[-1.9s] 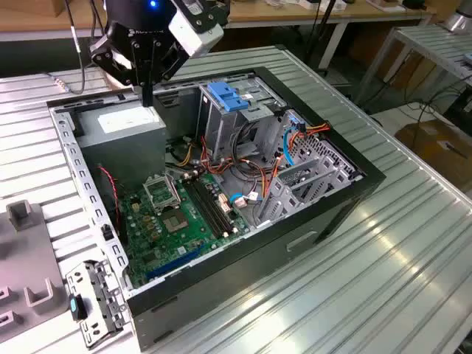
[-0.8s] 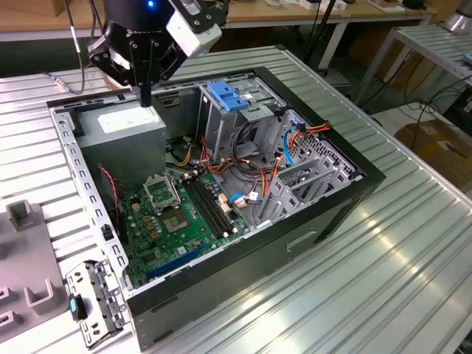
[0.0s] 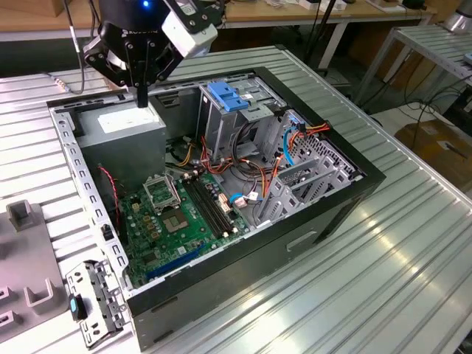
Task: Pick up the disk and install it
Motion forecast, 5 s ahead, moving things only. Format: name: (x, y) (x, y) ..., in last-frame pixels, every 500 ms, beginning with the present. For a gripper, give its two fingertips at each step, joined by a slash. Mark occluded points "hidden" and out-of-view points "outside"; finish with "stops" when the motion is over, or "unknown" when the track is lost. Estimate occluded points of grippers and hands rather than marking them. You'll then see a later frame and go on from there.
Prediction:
gripper: (144, 107)/(143, 107) (142, 107)/(142, 108) (141, 108)/(141, 108) (140, 108)/(140, 108) (139, 108)/(138, 108) (137, 109)/(137, 109) (136, 109)/(136, 109) (136, 109)/(136, 109) (136, 109)/(135, 109) (133, 110)/(132, 110) (129, 110)/(129, 110)

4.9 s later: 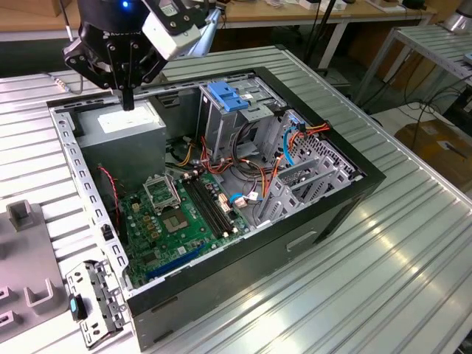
gripper: (130, 110)/(129, 110) (127, 111)/(126, 111) (123, 112)/(123, 112) (119, 113)/(118, 113) (114, 114)/(114, 114) (109, 115)/(109, 115) (106, 115)/(106, 116) (104, 116)/(104, 116) (102, 116)/(102, 116) (100, 117)/(99, 117) (97, 117)/(97, 118)

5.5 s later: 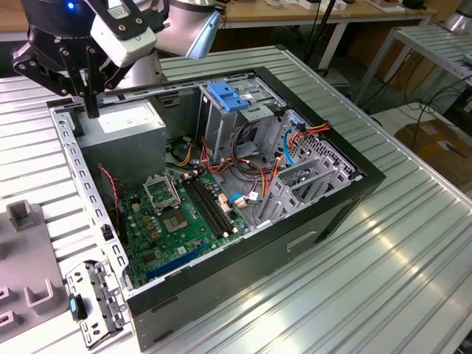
gripper: (95, 118)/(95, 118) (93, 119)/(92, 119) (90, 119)/(90, 119) (88, 120)/(88, 120) (86, 120)/(86, 120) (84, 121)/(83, 121) (80, 122)/(79, 122) (75, 123)/(75, 123) (68, 125)/(67, 125) (61, 126)/(61, 126) (55, 127)/(54, 127)

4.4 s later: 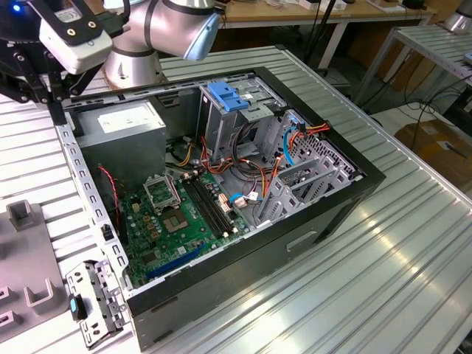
gripper: (62, 126)/(62, 126) (56, 127)/(55, 127) (50, 129)/(49, 129) (44, 130)/(44, 130) (38, 131)/(38, 131) (30, 133)/(30, 133) (23, 135)/(22, 135) (16, 137)/(15, 137) (9, 138)/(9, 138) (1, 140)/(1, 140) outside

